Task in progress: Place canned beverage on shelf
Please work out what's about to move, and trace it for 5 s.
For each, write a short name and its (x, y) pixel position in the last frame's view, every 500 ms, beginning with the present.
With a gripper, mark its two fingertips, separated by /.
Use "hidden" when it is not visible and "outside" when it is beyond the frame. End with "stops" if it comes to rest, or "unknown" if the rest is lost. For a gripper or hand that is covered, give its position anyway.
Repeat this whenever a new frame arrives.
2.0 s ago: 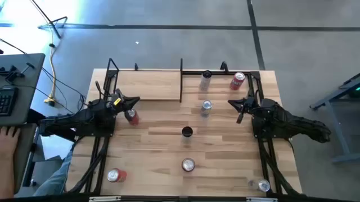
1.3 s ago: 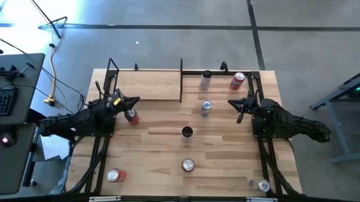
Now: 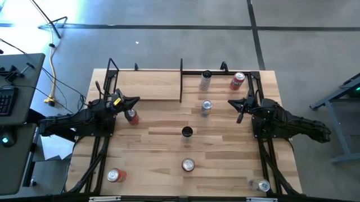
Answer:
slim silver and blue can: (206, 109) (206, 109) (206, 109) (206, 109) (206, 109) (206, 109) (206, 109) (206, 109) (208, 108) (220, 104) (222, 105)
robot's left gripper: (140, 98)/(140, 98) (140, 98)/(140, 98) (140, 97)/(140, 98) (139, 97)/(139, 97) (139, 98)/(139, 98) (139, 100)/(139, 100) (135, 97)/(135, 97) (132, 95)/(132, 95) stops
robot's right gripper: (228, 101)/(228, 101) (228, 101)/(228, 101) (228, 101)/(228, 101) (229, 98)/(229, 98) (228, 91)/(228, 91) (214, 93)/(215, 92) (206, 107)/(212, 100) (204, 107)/(212, 99) (203, 107)/(210, 100) (209, 107)/(213, 98) (216, 109)/(215, 100)

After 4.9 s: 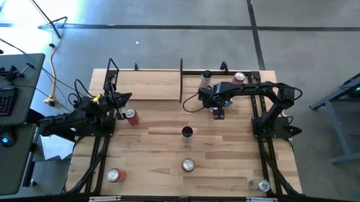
slim silver and blue can: (222, 104) (224, 105) (221, 106) (207, 107) (194, 108) (183, 109) (183, 109) (180, 110) (179, 111) stops
robot's left gripper: (132, 93)/(132, 94) (132, 93)/(132, 94) (130, 92)/(130, 92) (128, 91)/(128, 91) (135, 96)/(135, 96) (141, 99)/(141, 99) (140, 99)/(140, 99) (141, 97)/(141, 99) (142, 98)/(143, 102) (144, 101)/(144, 104) (144, 105)/(145, 108)
robot's right gripper: (217, 111)/(217, 102) (214, 111)/(213, 102) (213, 112)/(212, 105) (194, 110)/(194, 101) (183, 111)/(184, 102) (177, 111)/(178, 103) (175, 111)/(176, 103) (172, 112)/(175, 103) (166, 114)/(168, 105) (169, 115)/(171, 105) (176, 113)/(179, 103)

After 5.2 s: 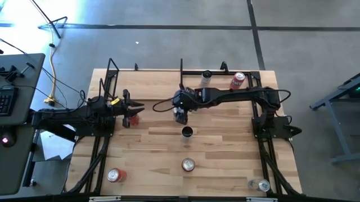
slim silver and blue can: (177, 113) (177, 113) (175, 113) (173, 98) (171, 84) (170, 73) stops
robot's left gripper: (144, 105)/(145, 108) (145, 106)/(145, 109) (145, 105)/(145, 108) (144, 103)/(144, 106) (143, 101)/(143, 102) stops
robot's right gripper: (176, 114)/(179, 103) (175, 115)/(177, 105) (172, 114)/(174, 106) (165, 80)/(168, 72) (164, 69)/(167, 62) (168, 71)/(171, 64) (170, 74)/(173, 67) (167, 73)/(171, 64) (170, 76)/(172, 69) (172, 74)/(173, 73) (171, 71)/(171, 71)

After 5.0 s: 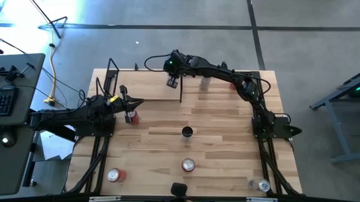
robot's left gripper: (144, 100)/(144, 101) (144, 100)/(144, 101) (144, 100)/(144, 101) (144, 99)/(144, 99) (144, 99)/(144, 100) (144, 99)/(144, 100) (145, 101)/(145, 102) (162, 109)/(162, 110) (178, 118)/(177, 126) (185, 122)/(183, 134) (187, 125)/(184, 137)
robot's right gripper: (171, 71)/(171, 71) (177, 66)/(177, 66) (176, 68)/(176, 68) (176, 71)/(176, 71) (170, 70)/(170, 70) (163, 76)/(163, 76) (167, 96)/(167, 96) (196, 100)/(196, 100) (201, 102)/(201, 102) (200, 105)/(200, 105) (200, 106)/(200, 106)

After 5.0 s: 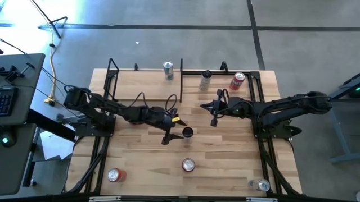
clear bottle with black cap: (187, 135) (188, 135) (189, 131) (171, 112) (147, 83) (143, 75) (147, 77) (149, 79) stops
robot's left gripper: (187, 125)/(184, 137) (192, 127)/(190, 139) (193, 124)/(193, 133) (174, 103)/(173, 112) (137, 62)/(144, 69) (147, 66)/(151, 73) (148, 67)/(152, 75) (151, 70)/(154, 77) (153, 72)/(155, 81) (149, 67)/(152, 76) (153, 77)/(156, 83)

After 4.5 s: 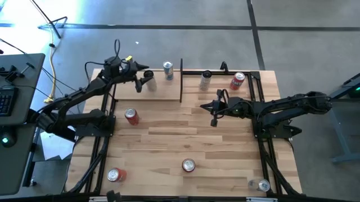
clear bottle with black cap: (150, 81) (150, 81) (150, 81) (150, 80) (150, 80) (149, 79) (149, 76) stops
robot's left gripper: (149, 67)/(152, 76) (153, 77)/(156, 83) (162, 82)/(162, 82) (163, 80)/(163, 80) (154, 78)/(154, 78) (162, 77)/(162, 77) (158, 76)/(158, 76) (151, 77)/(151, 77) (154, 65)/(154, 66) (155, 66)/(155, 66) (158, 67)/(158, 67)

